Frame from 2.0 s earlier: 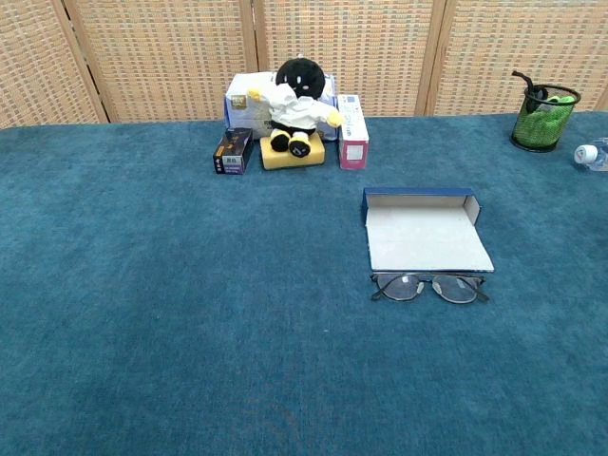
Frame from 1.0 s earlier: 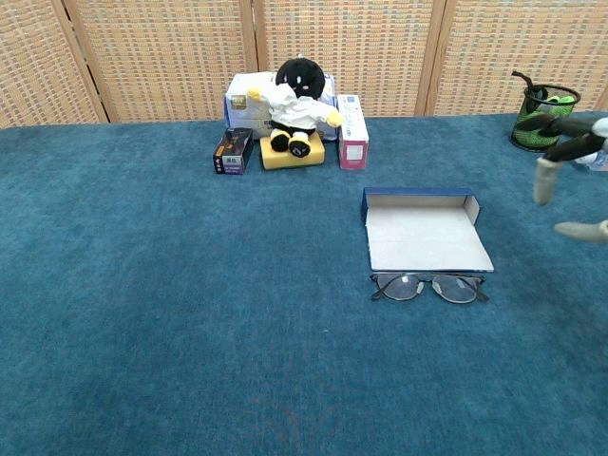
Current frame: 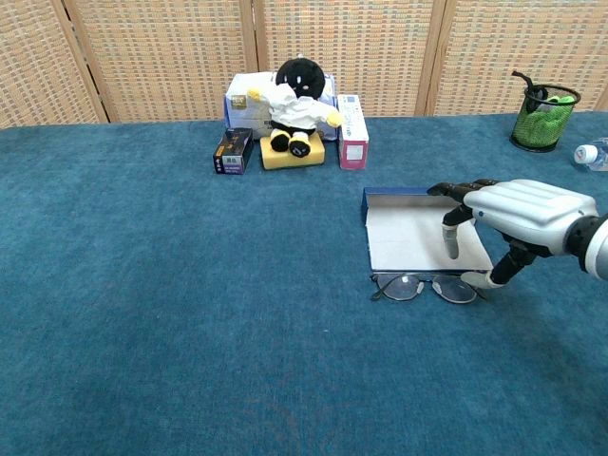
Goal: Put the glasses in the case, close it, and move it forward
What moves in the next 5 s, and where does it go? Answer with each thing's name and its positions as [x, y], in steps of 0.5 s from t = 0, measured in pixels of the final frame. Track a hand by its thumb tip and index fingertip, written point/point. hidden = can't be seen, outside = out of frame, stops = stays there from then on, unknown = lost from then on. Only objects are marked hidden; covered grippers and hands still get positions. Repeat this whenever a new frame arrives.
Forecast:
dark-framed glasses: [429, 287] [429, 287] [429, 287] [427, 279] [426, 248] [431, 213] [428, 206] [424, 209] stops
five-fingered robot hand: [463, 277]/[454, 256] [448, 285]/[441, 266] [440, 282]/[438, 270] [435, 273]/[437, 263] [429, 241]/[433, 233] [434, 206]/[438, 199] [429, 199]/[434, 193] [428, 204]/[433, 197] [429, 201]/[431, 194] [436, 205]/[422, 154] [432, 206]/[411, 149]

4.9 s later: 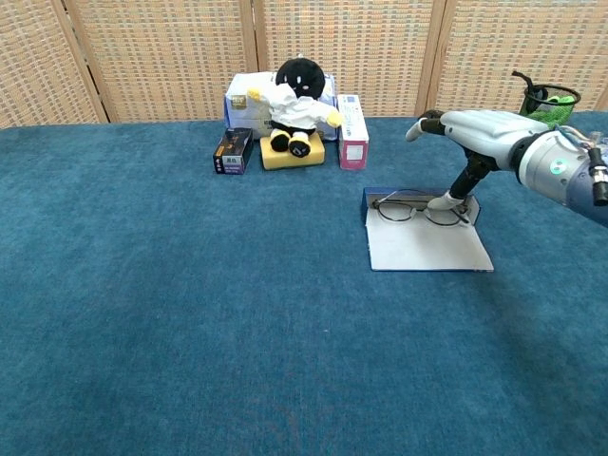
five-fingered robot hand: [429, 204]/[409, 139] [444, 215]/[423, 192] [450, 197]/[431, 185] [437, 196]/[422, 188] [426, 201]/[413, 194] [421, 205]/[409, 200] [417, 196]/[405, 192] [413, 195]/[402, 191] [412, 203]/[402, 200] [413, 208]/[403, 204] [409, 196]/[396, 180]

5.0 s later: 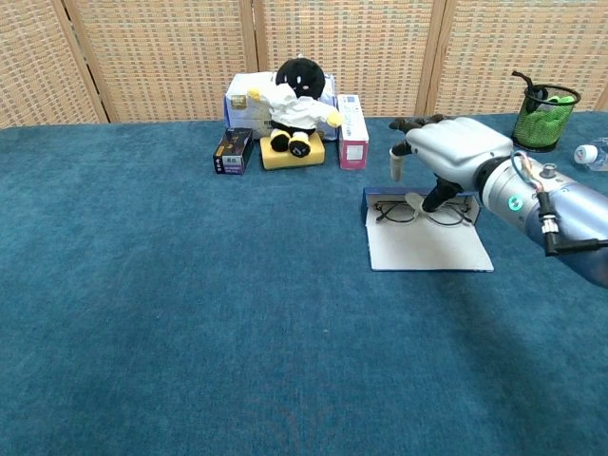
dark-framed glasses: [424, 213] [424, 213] [424, 213] [424, 213] [424, 213] [424, 213] [424, 207] [424, 197] [423, 185] stops
blue glasses case: [426, 229] [426, 229] [426, 229] [426, 229] [426, 229] [426, 229] [427, 223] [426, 206] [426, 189] [424, 183] [423, 183]
five-fingered robot hand: [409, 196]/[396, 180] [424, 228]/[407, 204] [422, 257]/[404, 232] [421, 269]/[404, 244] [419, 273]/[402, 247] [419, 273]/[403, 248] [421, 266]/[405, 242] [420, 240]/[406, 215] [420, 215]/[409, 192] [423, 189]/[413, 166] [423, 192]/[414, 174]

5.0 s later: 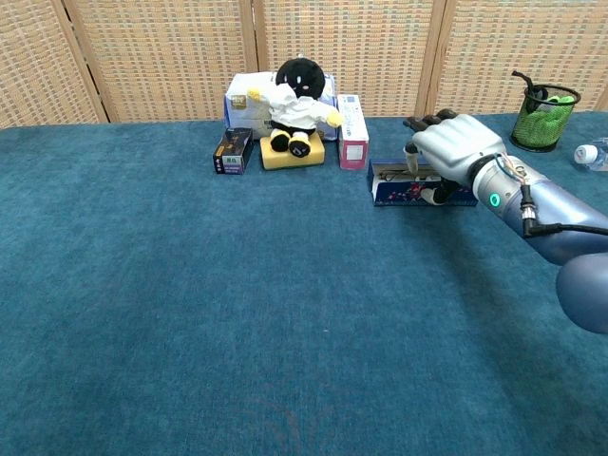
dark-framed glasses: [423, 180] [424, 181] [428, 187] [438, 228] [455, 267] [465, 284] [465, 284] hidden hidden hidden hidden
blue glasses case: [423, 183] [424, 183] [428, 188] [438, 229] [457, 266] [466, 283] stops
five-fingered robot hand: [423, 192]/[414, 174] [424, 198]/[421, 183] [425, 202]/[423, 187] [450, 234]/[445, 218] [478, 265]/[471, 248] [484, 281]/[472, 263] [476, 276]/[465, 255] [468, 272]/[391, 200] [490, 284]/[398, 205] [499, 312]/[412, 251] [473, 299]/[424, 263]

